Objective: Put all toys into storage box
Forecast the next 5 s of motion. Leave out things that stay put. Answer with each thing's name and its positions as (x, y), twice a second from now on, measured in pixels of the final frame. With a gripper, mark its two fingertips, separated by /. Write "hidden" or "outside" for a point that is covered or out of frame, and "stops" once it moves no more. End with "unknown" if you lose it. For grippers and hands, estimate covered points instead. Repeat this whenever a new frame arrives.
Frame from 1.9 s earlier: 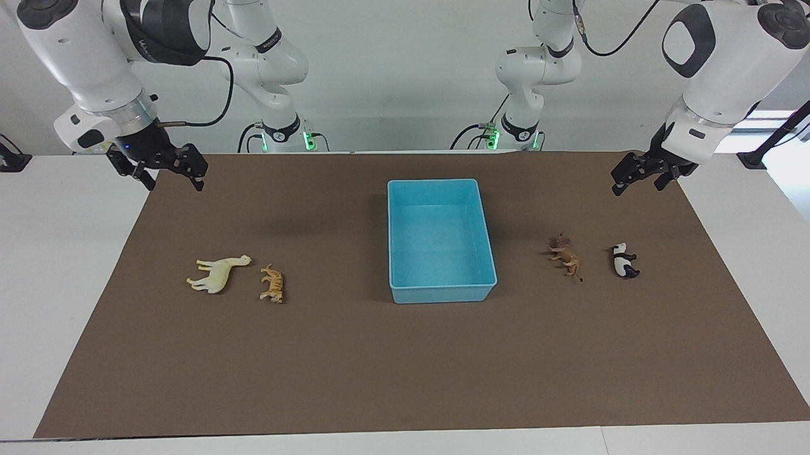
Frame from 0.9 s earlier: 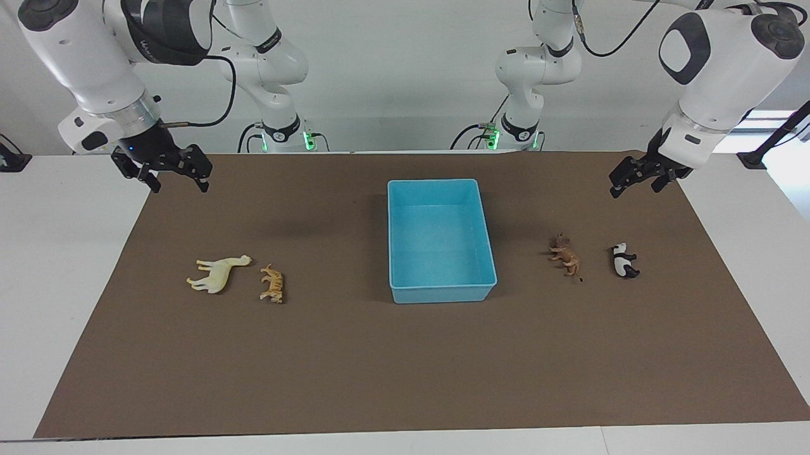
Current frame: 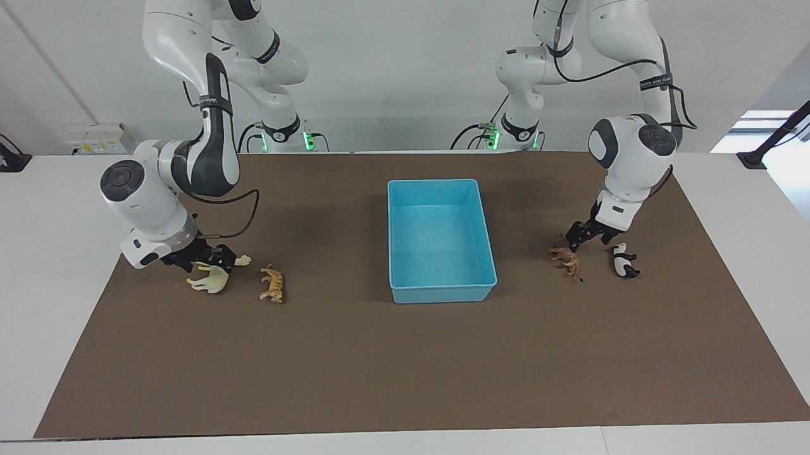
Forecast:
cream toy llama: (218, 273) (218, 273) (218, 273) (216, 274) (207, 266) (198, 257) (198, 259) (260, 254) (340, 231) (401, 206) (412, 223)
brown toy lion: (566, 255) (566, 255) (566, 255) (565, 255) (534, 250) (503, 244) (458, 265) (447, 270) stops
robot's left gripper: (574, 251)/(603, 244) (569, 258)/(596, 248) (558, 265)/(582, 256) (563, 264)/(573, 260) (573, 258)/(583, 253) (505, 255)/(516, 248) (465, 255)/(487, 241) (511, 257)/(540, 239) (598, 258)/(632, 252) (612, 246)/(647, 246) (613, 248)/(648, 248)
robot's right gripper: (192, 269)/(228, 270) (196, 271)/(232, 272) (196, 272)/(230, 274) (201, 276)/(223, 278) (196, 272)/(212, 273) (191, 258)/(209, 260) (191, 260)/(209, 262) (247, 255)/(263, 261) (363, 219)/(378, 226) (418, 197)/(433, 202) (403, 224)/(418, 229)

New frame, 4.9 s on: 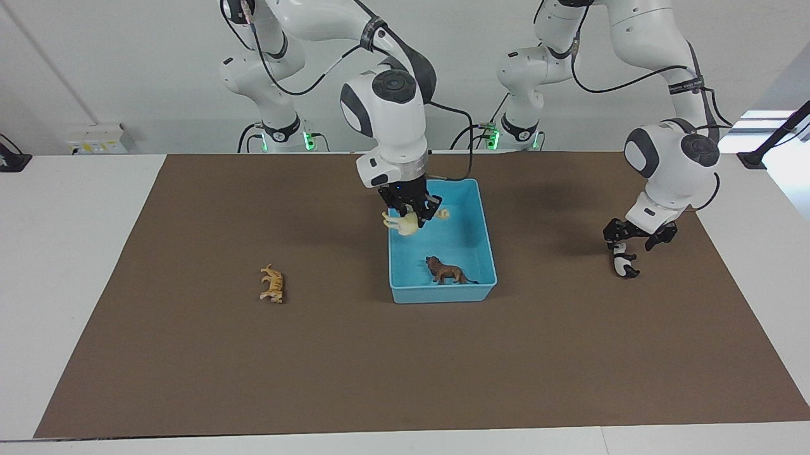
cream toy llama: (411, 221) (416, 229) (424, 239) stops
orange toy tiger: (273, 284) (273, 284) (273, 284) (273, 284) (273, 284) (273, 284) (274, 285) (276, 287) (315, 266) (411, 237) (430, 262)
black and white toy panda: (624, 260) (624, 260) (624, 260) (627, 260) (620, 263) (537, 250) (460, 235) (470, 247) (469, 258) stops
robot's left gripper: (613, 247)/(648, 248) (608, 255)/(642, 256) (608, 258)/(642, 259) (618, 261)/(638, 262) (605, 264)/(624, 261) (518, 254)/(535, 245) (441, 236)/(458, 227) (459, 253)/(476, 242) (474, 249)/(500, 231) (596, 228)/(624, 211) (610, 194)/(644, 185)
robot's right gripper: (404, 223)/(419, 228) (402, 213)/(431, 221) (315, 237)/(356, 242) (277, 266)/(317, 267) (257, 272)/(294, 265) (262, 278)/(298, 272) (267, 283)/(296, 278) (274, 281)/(287, 279) (325, 256)/(338, 258) (423, 215)/(439, 217) (378, 209)/(418, 214)

